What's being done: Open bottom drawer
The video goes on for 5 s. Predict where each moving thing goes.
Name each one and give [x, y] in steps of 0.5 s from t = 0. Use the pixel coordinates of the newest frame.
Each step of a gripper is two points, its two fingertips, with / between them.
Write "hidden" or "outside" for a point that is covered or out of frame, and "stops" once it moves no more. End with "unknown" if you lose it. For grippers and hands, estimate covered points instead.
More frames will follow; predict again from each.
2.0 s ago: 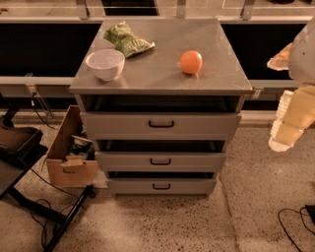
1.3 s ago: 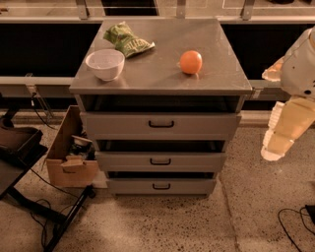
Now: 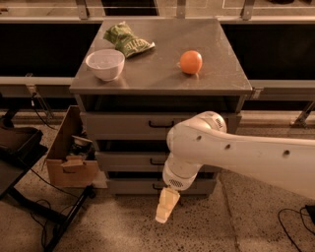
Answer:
robot gripper: [160, 220]/[172, 163] [158, 222]/[169, 166] [161, 223]/[170, 170] [172, 219]/[179, 173] [178, 222]/[185, 180] [181, 228]/[189, 187] [193, 232]/[197, 194] [198, 232]/[202, 196] [198, 232]/[203, 196] [196, 228]/[201, 192] [194, 223]/[199, 188]

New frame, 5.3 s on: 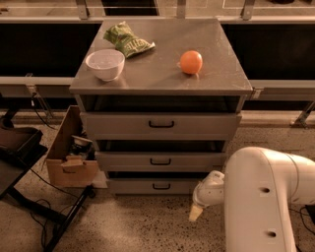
robot gripper: [192, 220]/[198, 185] [190, 214]/[195, 182] [188, 208]/[192, 178] [185, 201]/[189, 175] [183, 187]/[185, 179] [185, 192]/[186, 185] [186, 194]/[187, 188] [186, 194]/[187, 188] [186, 194]/[187, 188] [186, 195]/[187, 188] [187, 196]/[188, 190]

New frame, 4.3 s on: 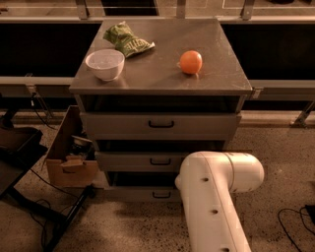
gray drawer with black handle: [161, 188] [161, 190] [161, 191] [161, 193] [161, 192] [161, 192] [161, 192] [161, 192] [162, 195] [162, 199] [162, 201]
robot gripper: [186, 194]/[187, 188] [186, 196]/[187, 189] [188, 200]/[188, 193] [188, 204]/[189, 197] [188, 203]/[189, 196] [188, 209]/[189, 193] [188, 214]/[190, 190] [189, 222]/[191, 190] [192, 223]/[193, 199] [194, 222]/[195, 209] [196, 224]/[196, 214]

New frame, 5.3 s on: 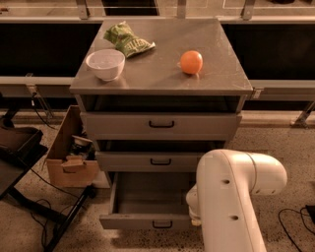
robot gripper: [196, 224]/[196, 214] [196, 225]/[196, 216] [196, 226]/[196, 217] [196, 226]/[196, 217] [196, 229]/[196, 218] [196, 234]/[197, 218] [196, 243]/[197, 212] [198, 249]/[199, 216] [197, 250]/[198, 223] [198, 243]/[199, 227] [200, 238]/[200, 228]

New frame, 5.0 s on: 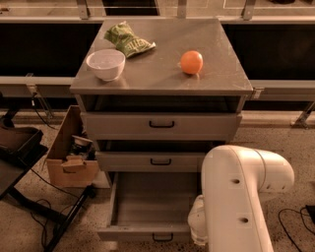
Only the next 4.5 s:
robot gripper: [200, 238]/[200, 228] [200, 237]/[200, 228] [200, 236]/[200, 228] [200, 236]/[200, 228] [200, 235]/[200, 227] [200, 235]/[200, 227] [200, 235]/[200, 227] [199, 241]/[200, 224] [199, 250]/[200, 218] [199, 250]/[200, 216]

